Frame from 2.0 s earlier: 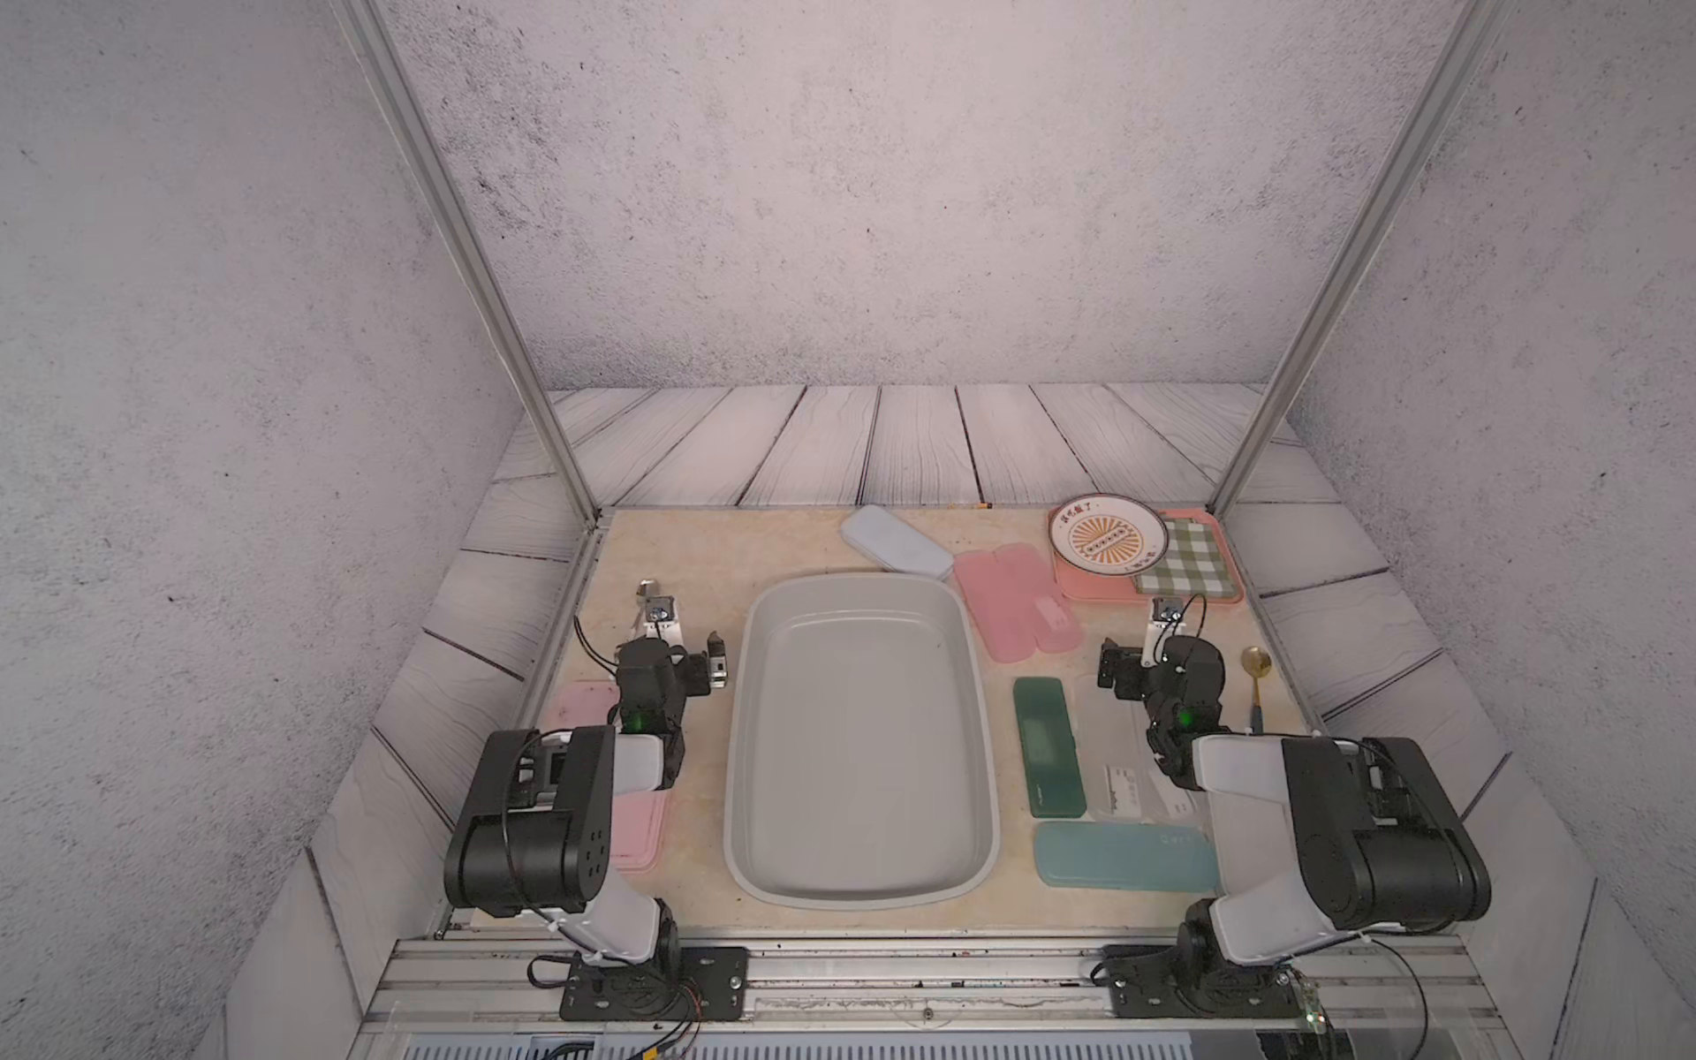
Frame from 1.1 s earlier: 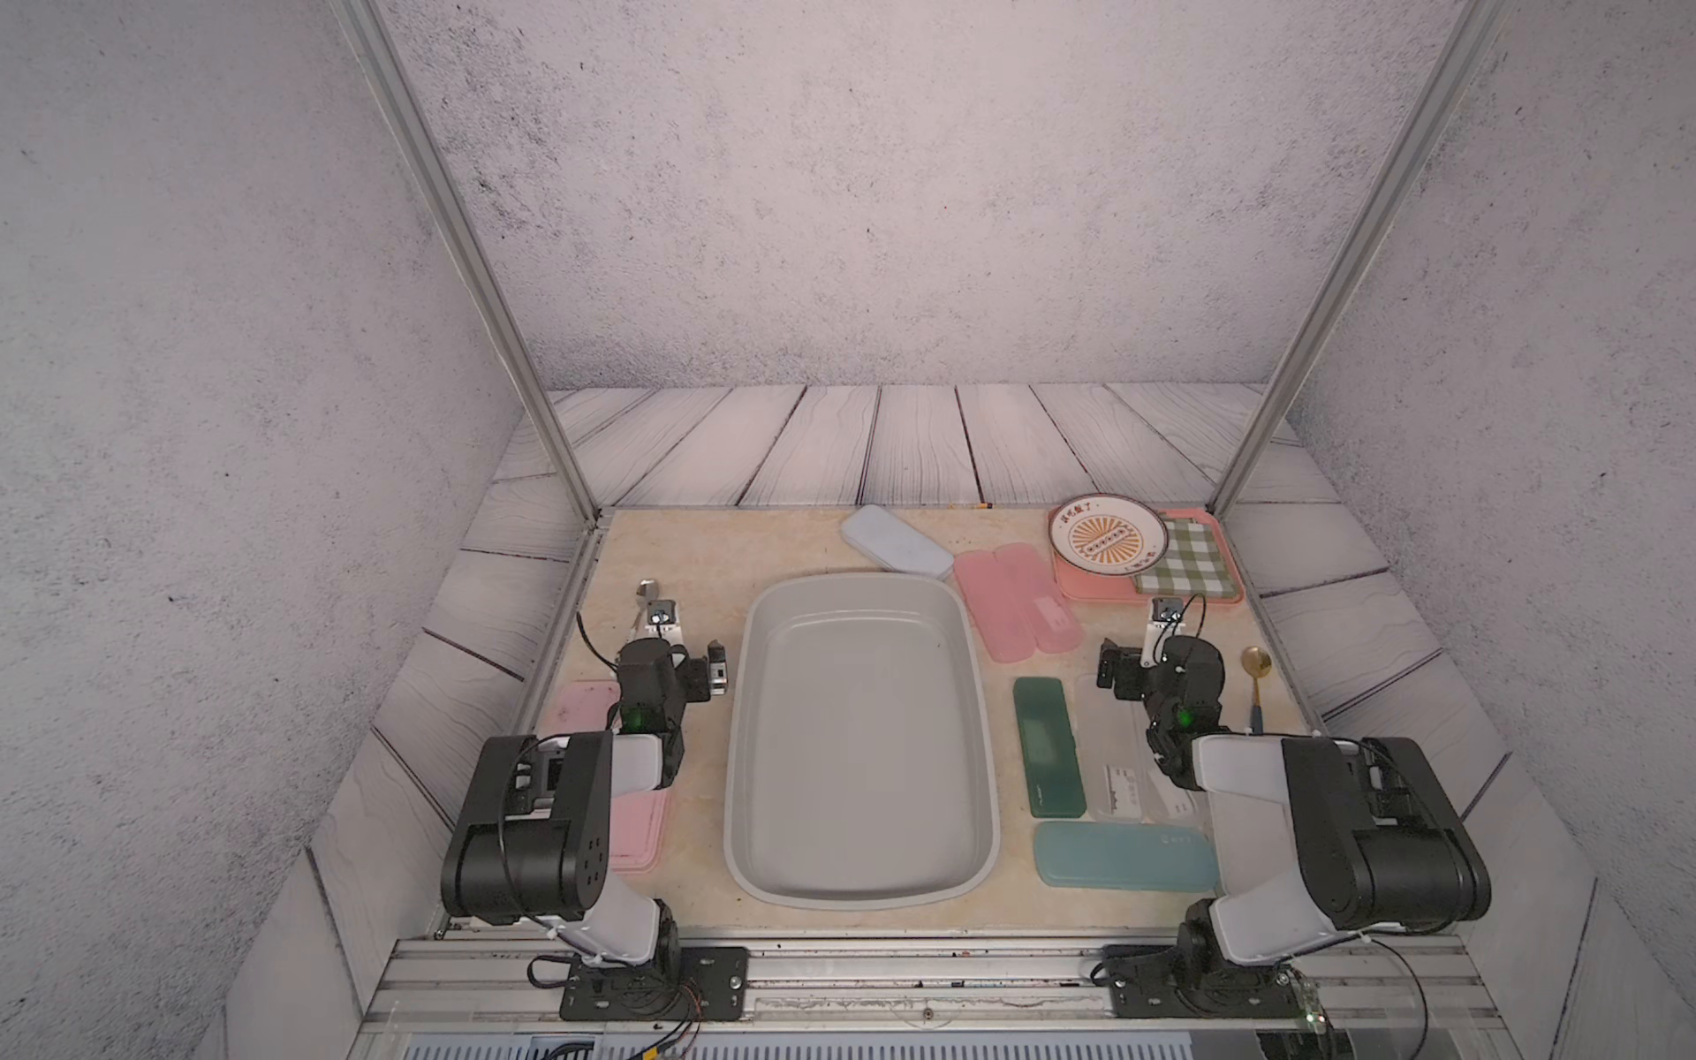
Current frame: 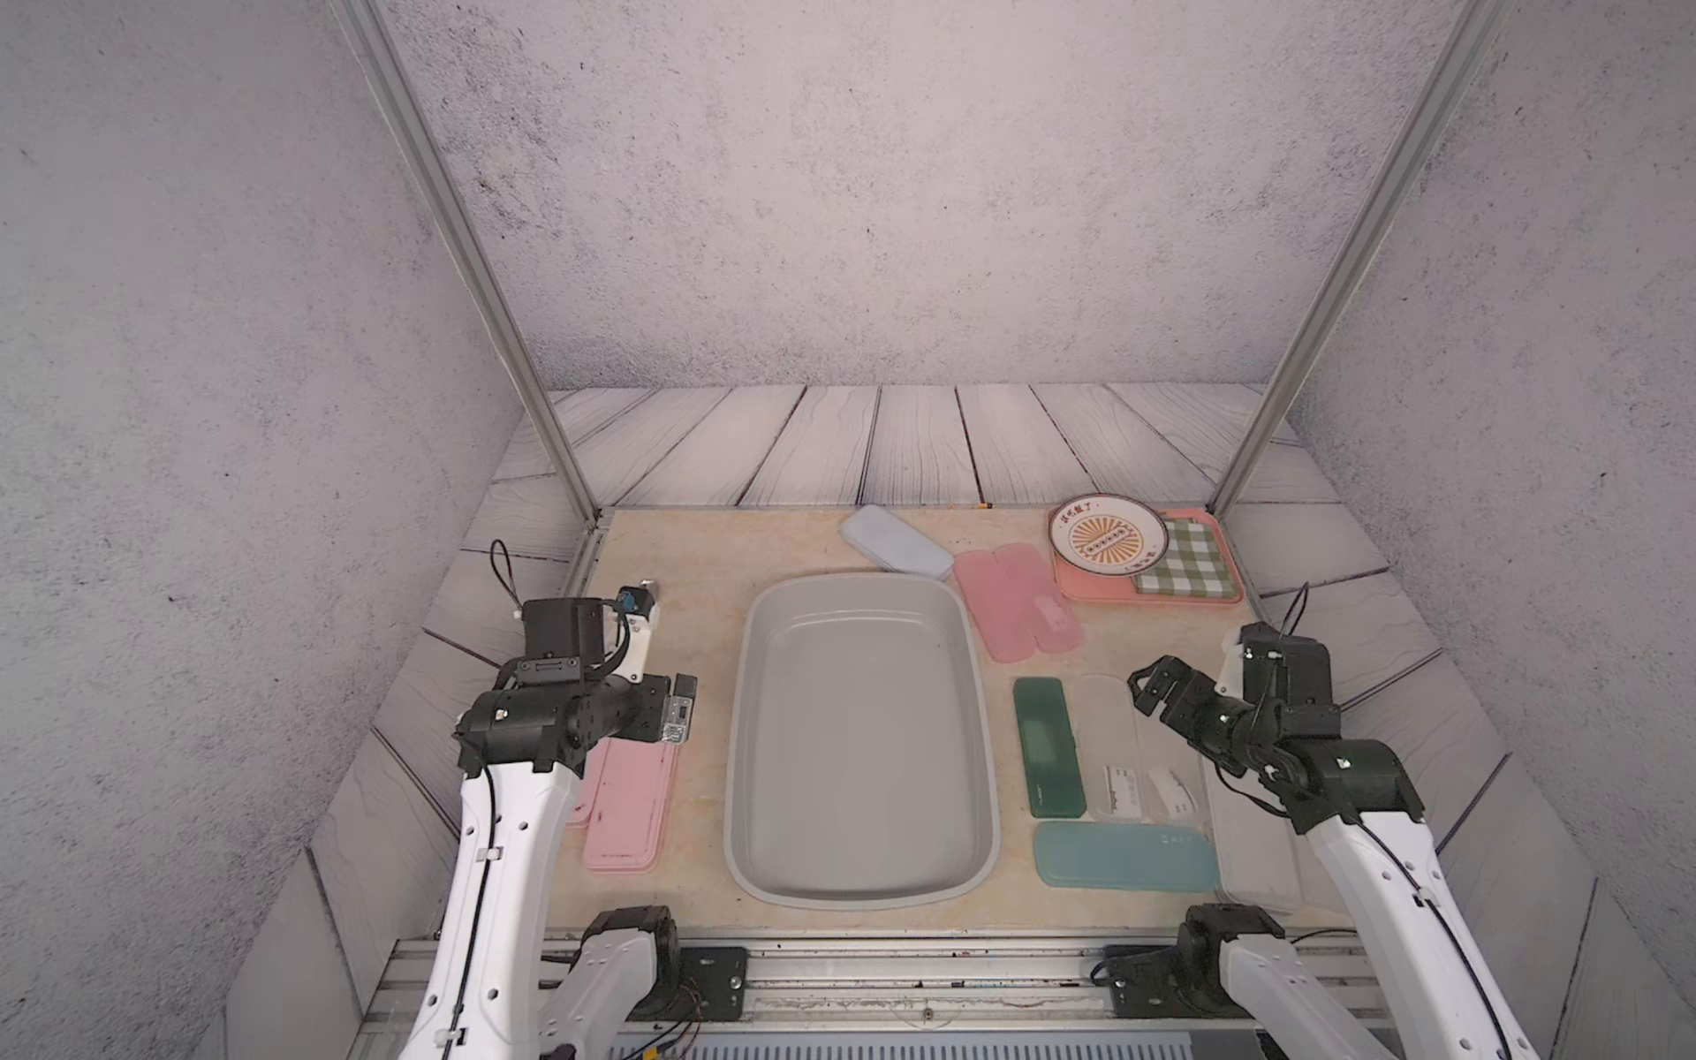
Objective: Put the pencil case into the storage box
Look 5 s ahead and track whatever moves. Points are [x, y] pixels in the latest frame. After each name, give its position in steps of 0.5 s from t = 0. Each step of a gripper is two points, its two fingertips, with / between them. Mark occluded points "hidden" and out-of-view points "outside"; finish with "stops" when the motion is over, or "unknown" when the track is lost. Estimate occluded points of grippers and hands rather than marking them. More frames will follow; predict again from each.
dark green pencil case: [1049, 747] [1049, 747] [1049, 747] [1051, 751] [1055, 758] [1017, 624] [926, 636] [852, 657] stops
robot's left gripper: [610, 689]/[690, 699] [612, 713]/[681, 705] [617, 719]/[686, 712] [616, 719]/[686, 712] [616, 719]/[686, 712] [631, 713]/[700, 716] [614, 707]/[690, 730] [611, 716]/[688, 740] [614, 715]/[690, 740] [617, 715]/[692, 740] [640, 713]/[710, 734]
robot's right gripper: [1133, 678]/[1193, 722] [1058, 754]/[1124, 771] [1021, 735]/[1080, 739] [1025, 749]/[1078, 751] [1030, 763]/[1082, 765] [999, 636]/[1047, 626] [877, 642]/[891, 594] [861, 676]/[856, 630] [851, 670]/[848, 609] [859, 654]/[902, 596] [1050, 651]/[1115, 651]

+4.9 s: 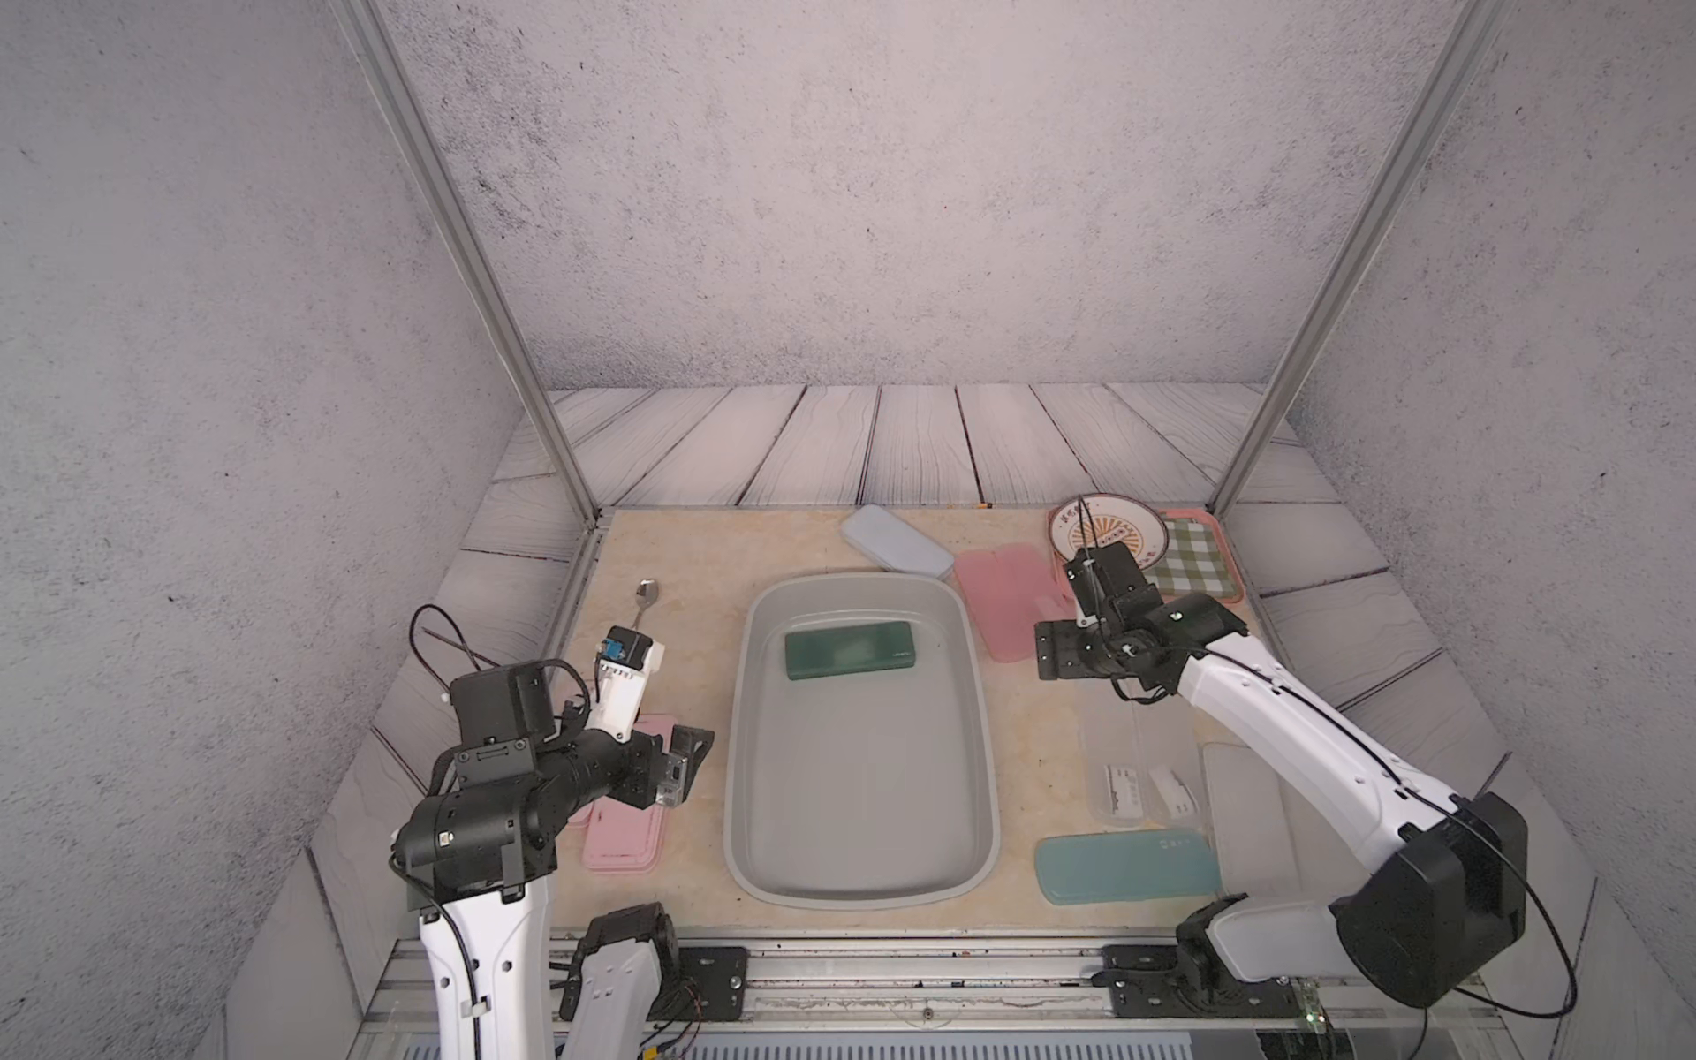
translucent pink pencil case: [994, 604] [994, 604] [991, 607] [990, 612] [1004, 620] [1014, 618] [913, 660] [841, 693] stops
robot's left gripper: [639, 714]/[710, 736] [635, 712]/[707, 731] [629, 725]/[703, 740] [627, 724]/[702, 738] [627, 723]/[701, 738] [632, 705]/[706, 730] [625, 710]/[702, 735] [618, 732]/[698, 749] stops
robot's right gripper: [1039, 652]/[1107, 650] [995, 611]/[1041, 607] [975, 619]/[1025, 613] [969, 626]/[1016, 618] [984, 654]/[1029, 644] [987, 659]/[1032, 635] [877, 680]/[893, 628] [869, 723]/[868, 673] [865, 718]/[864, 653] [867, 717]/[876, 654] [885, 695]/[924, 640]

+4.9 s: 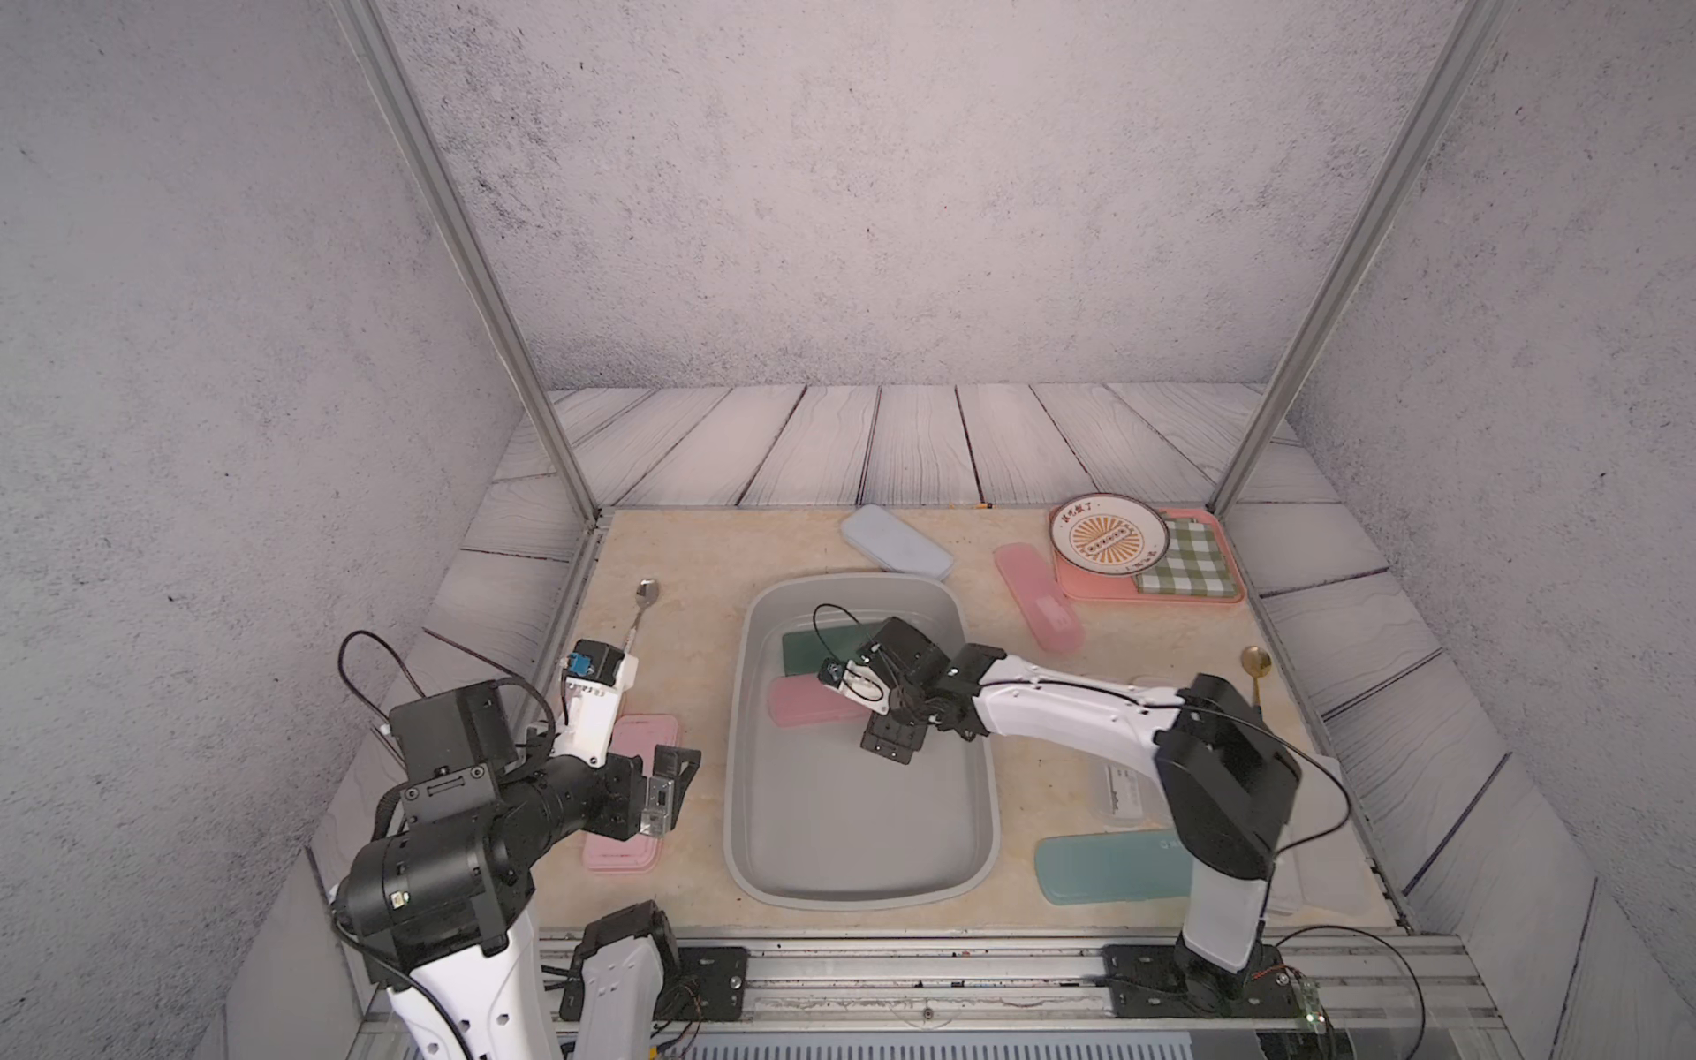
translucent pink pencil case with label: [1039, 599] [1039, 599] [1039, 599] [1039, 599] [1045, 609] [1043, 608] [913, 656] [859, 714] [845, 740] stops
robot's left gripper: [611, 738]/[695, 756] [620, 733]/[703, 753] [631, 753]/[702, 777] [696, 718]/[753, 749] [696, 716]/[754, 744] [687, 715]/[747, 741] [648, 707]/[720, 733] [621, 727]/[702, 750] stops
robot's right gripper: [874, 735]/[897, 673] [1064, 598]/[1123, 590] [1033, 599]/[1087, 592] [1024, 621]/[1076, 612] [1026, 619]/[1068, 611] [1030, 637]/[1078, 628] [918, 700]/[952, 660] [886, 759]/[897, 708] [871, 767]/[873, 715] [879, 768]/[881, 709] [880, 767]/[887, 699]

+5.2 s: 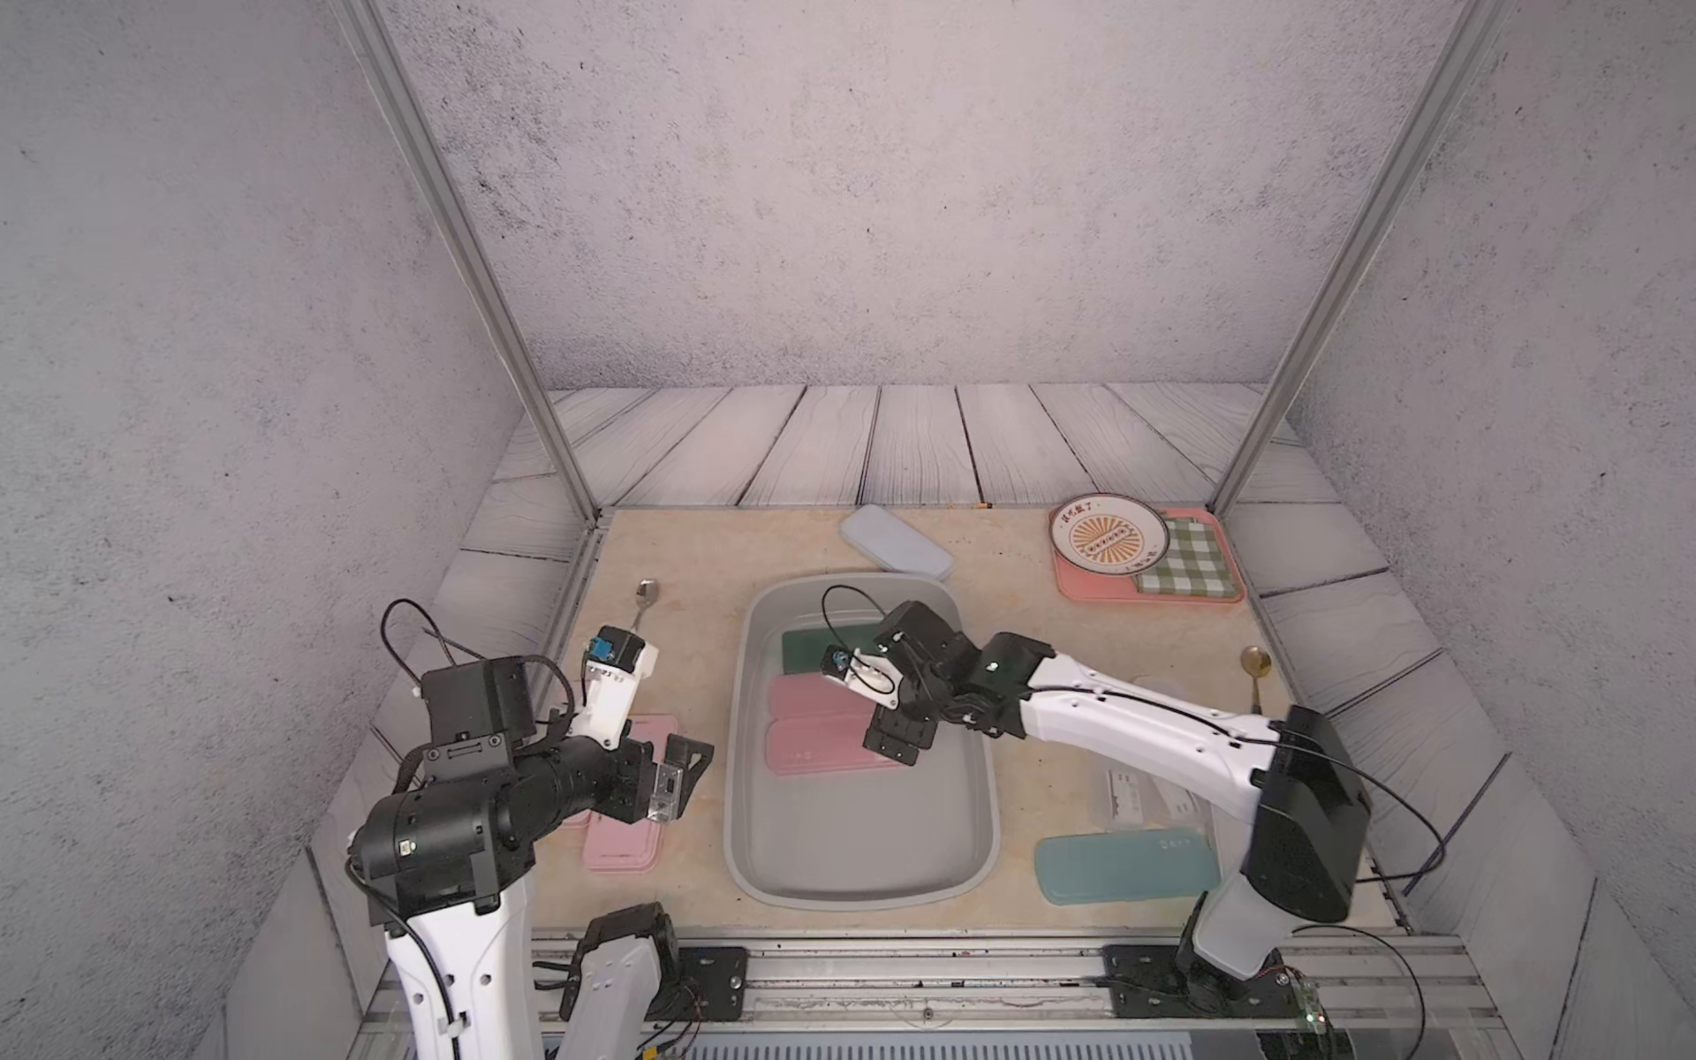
clear pencil case with label: [1113, 750] [1113, 750] [1113, 750] [1113, 750] [1113, 750] [1103, 750] [1096, 748] [1093, 744] [1073, 729] [968, 721] [874, 759]
robot's right gripper: [871, 736]/[895, 666] [970, 664]/[1047, 649] [1101, 723]/[1172, 743] [1087, 774]/[1150, 794] [1084, 782]/[1151, 804] [1067, 778]/[1126, 800] [1068, 740]/[1134, 759] [1066, 744]/[1125, 759] [1069, 741]/[1125, 754] [947, 735]/[995, 706] [864, 800]/[879, 742]

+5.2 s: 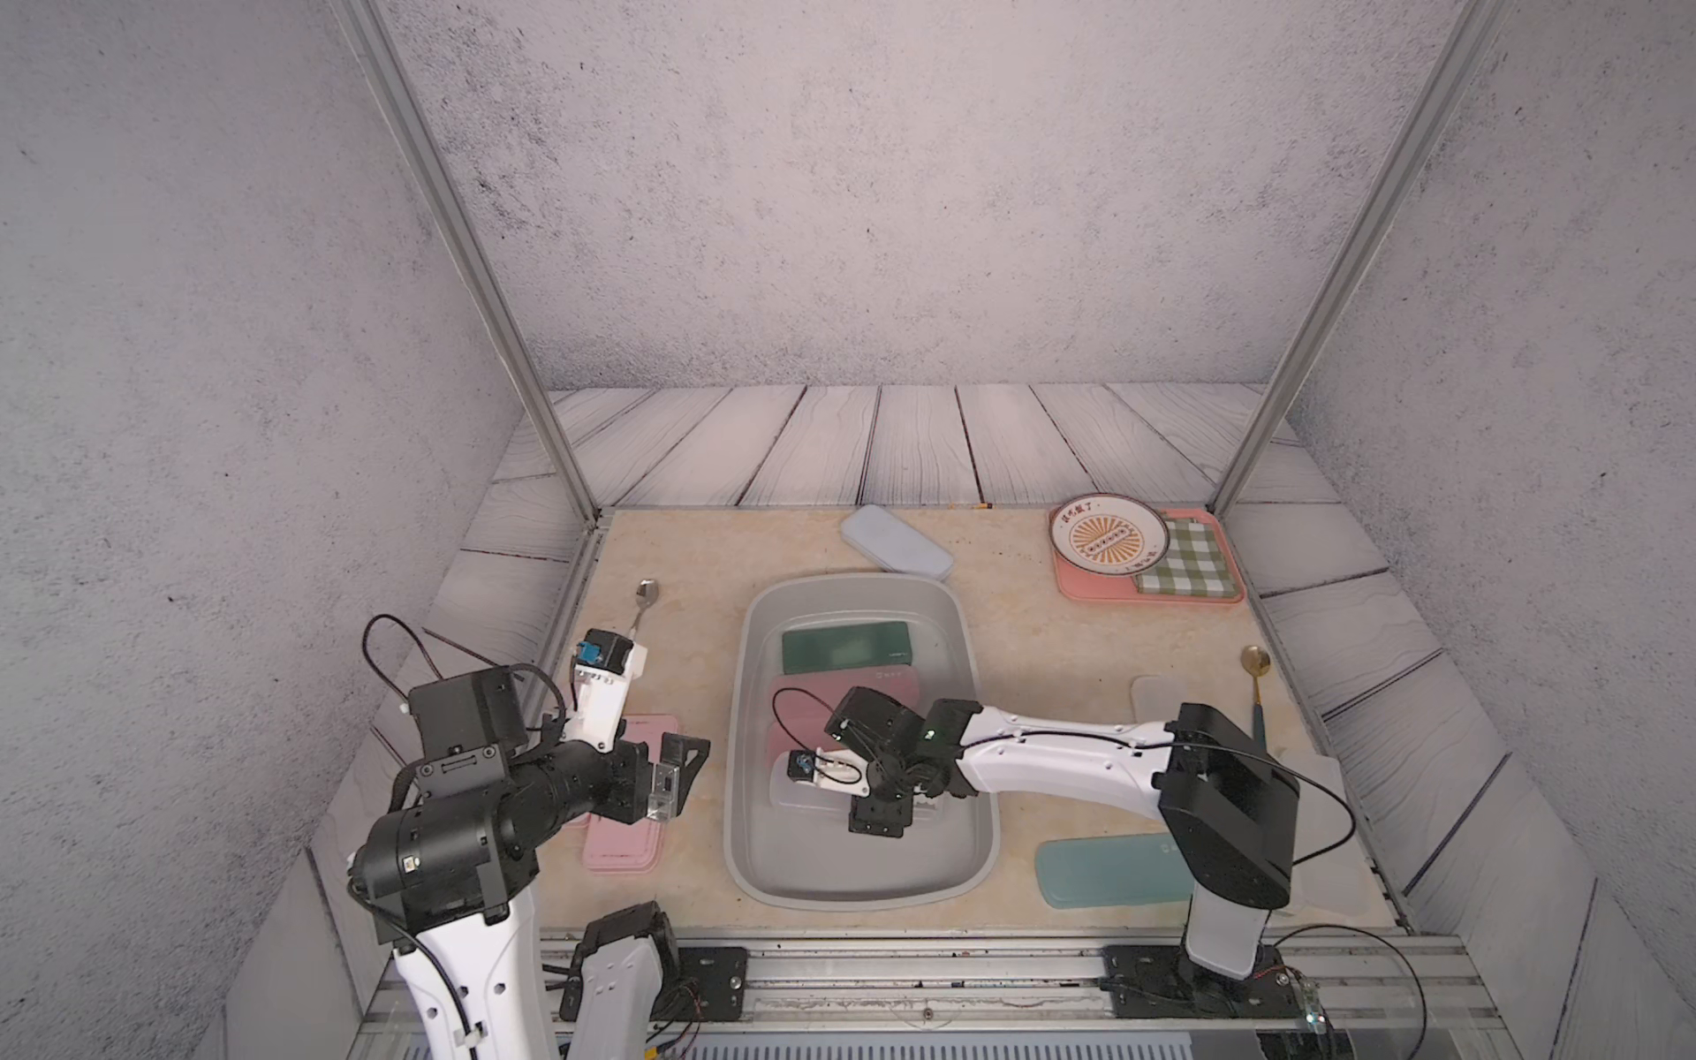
clear pencil case with label: [1174, 753] [1174, 753] [1174, 753] [1174, 753] [1171, 754] [1167, 755] [1158, 758] [1145, 763] [1132, 768] [1115, 758] [1073, 728]
robot's left gripper: [625, 726]/[705, 745] [627, 726]/[706, 745] [627, 726]/[707, 745] [632, 725]/[711, 746] [635, 727]/[713, 750] [635, 727]/[714, 751] [634, 728]/[713, 753] [633, 730]/[713, 756] [633, 731]/[714, 757] [628, 762]/[709, 793] [651, 726]/[723, 751]
robot's right gripper: [857, 822]/[862, 762] [858, 832]/[857, 758] [850, 812]/[865, 734] [1056, 680]/[1132, 691] [1138, 696]/[1200, 734] [1122, 685]/[1184, 712] [1119, 693]/[1175, 728] [1099, 683]/[1144, 736] [1141, 783]/[1201, 844] [1119, 779]/[1174, 838] [1075, 739]/[1121, 794]

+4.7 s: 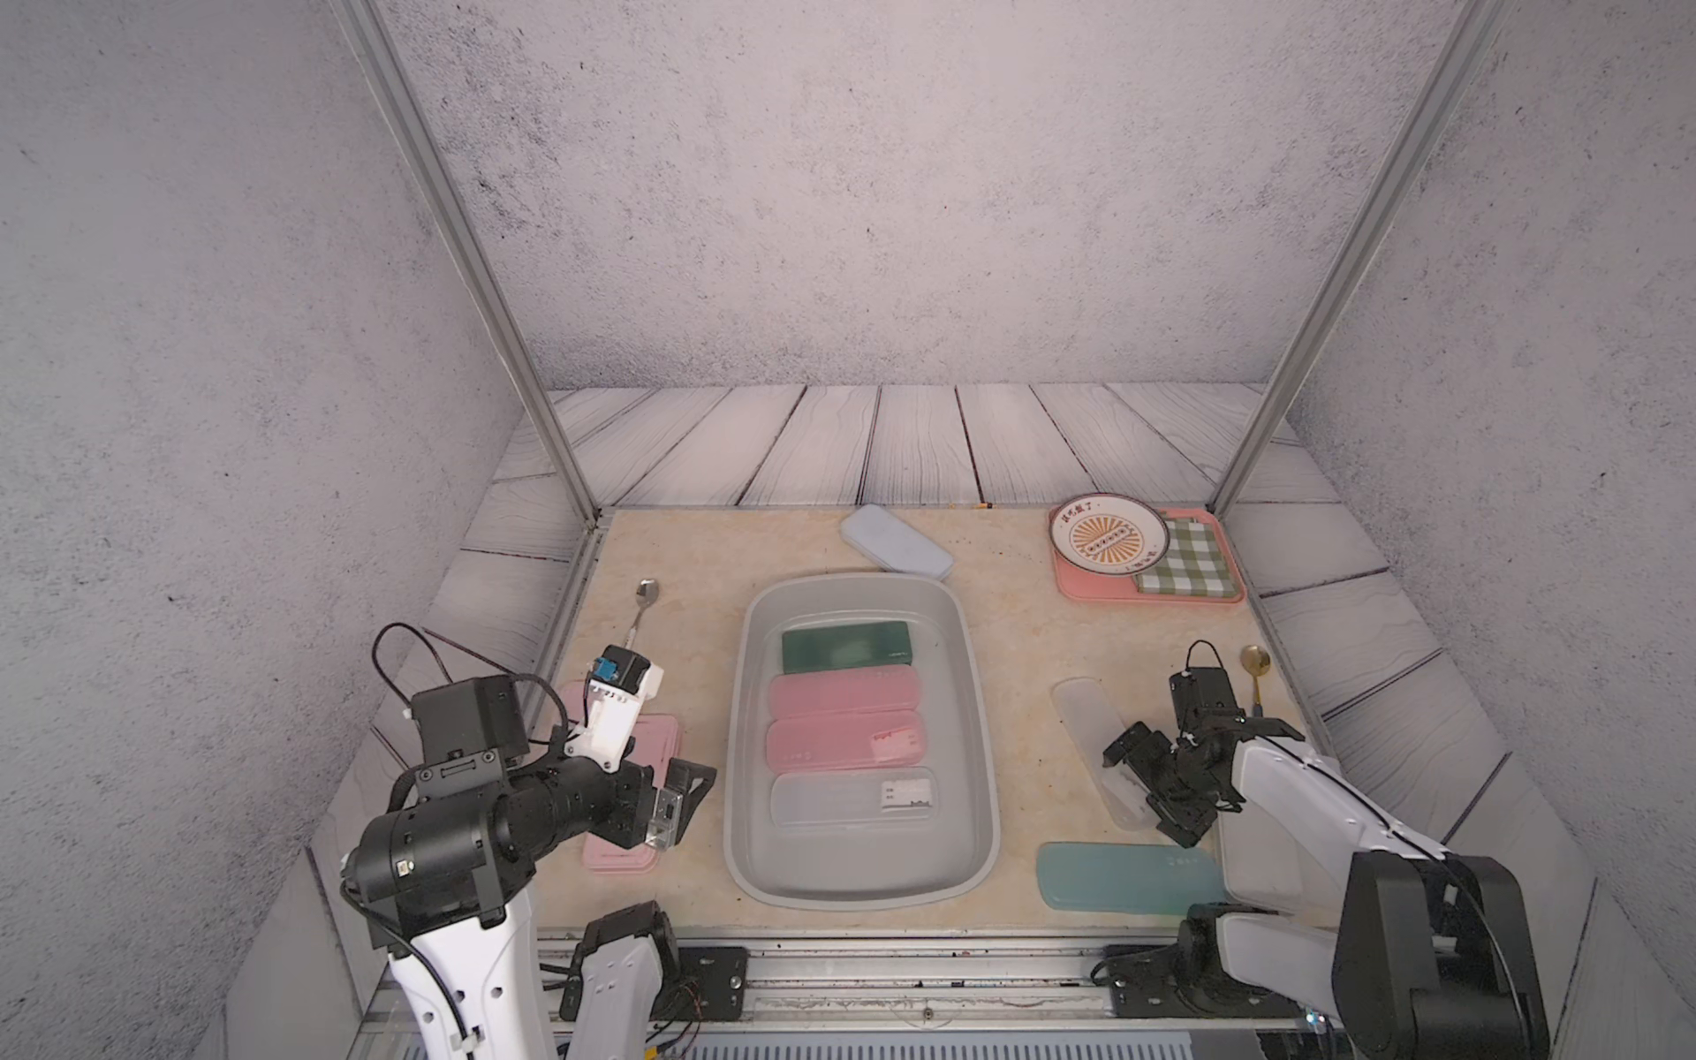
clear pencil case with label: [1108, 753] [1051, 712] [1042, 705] [1042, 705] [1042, 705] [1040, 703] [1048, 689] [981, 691] [900, 742] [857, 811] [859, 849]
robot's left gripper: [634, 745]/[711, 773] [651, 722]/[724, 745] [650, 719]/[723, 742] [649, 718]/[721, 737] [647, 718]/[720, 736] stops
robot's right gripper: [1106, 766]/[1156, 826] [1022, 730]/[1075, 771] [1041, 698]/[1100, 700] [1021, 713]/[1085, 708] [1014, 715]/[1075, 714] [1014, 714]/[1066, 715] [1023, 723]/[1073, 724] [981, 715]/[1027, 690] [900, 802]/[917, 743] [879, 848]/[883, 789] [880, 882]/[878, 815]

